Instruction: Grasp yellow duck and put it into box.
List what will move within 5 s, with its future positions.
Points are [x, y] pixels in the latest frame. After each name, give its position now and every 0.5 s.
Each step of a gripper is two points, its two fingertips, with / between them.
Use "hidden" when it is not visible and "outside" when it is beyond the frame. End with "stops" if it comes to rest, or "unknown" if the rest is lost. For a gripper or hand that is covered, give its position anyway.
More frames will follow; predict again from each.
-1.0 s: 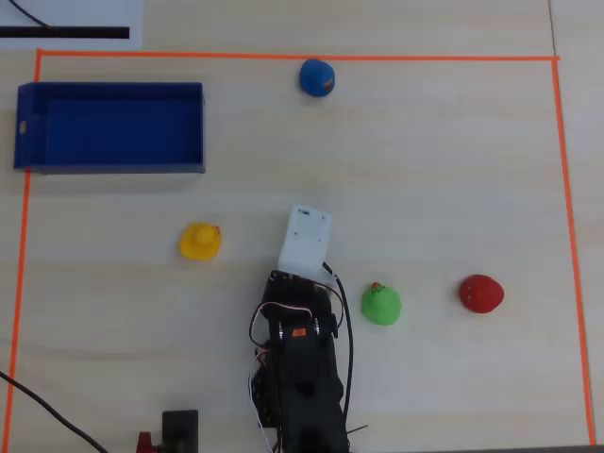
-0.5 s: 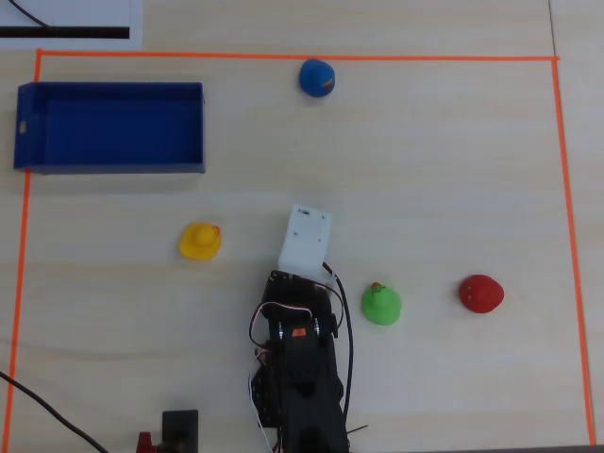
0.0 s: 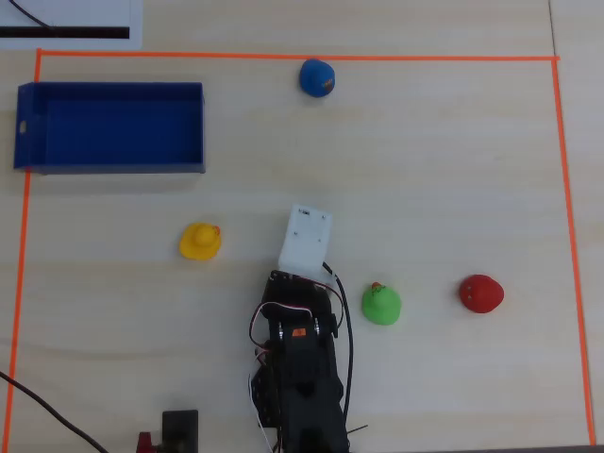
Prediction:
yellow rubber duck: [200, 242] [200, 242] [200, 242] [200, 242] [200, 242] [200, 242] [200, 242] [200, 242] [204, 238] [226, 218] hidden
gripper: [291, 278]/[291, 278] [291, 278]/[291, 278] [291, 278]/[291, 278] [291, 278]/[291, 278] [295, 269]/[266, 260] [263, 247]/[212, 230] [238, 251]/[190, 231] [232, 252]/[185, 232] [225, 247]/[200, 235] [232, 218]/[227, 215] [176, 172]/[171, 169]

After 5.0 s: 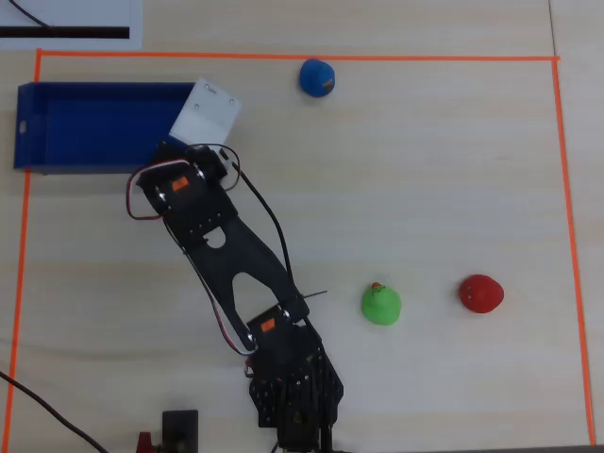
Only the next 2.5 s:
gripper: [176, 172]/[171, 169] [150, 140]/[145, 137] [172, 132]/[143, 115] [236, 122]/[233, 120] [307, 236]/[307, 236] [304, 278]/[304, 278]

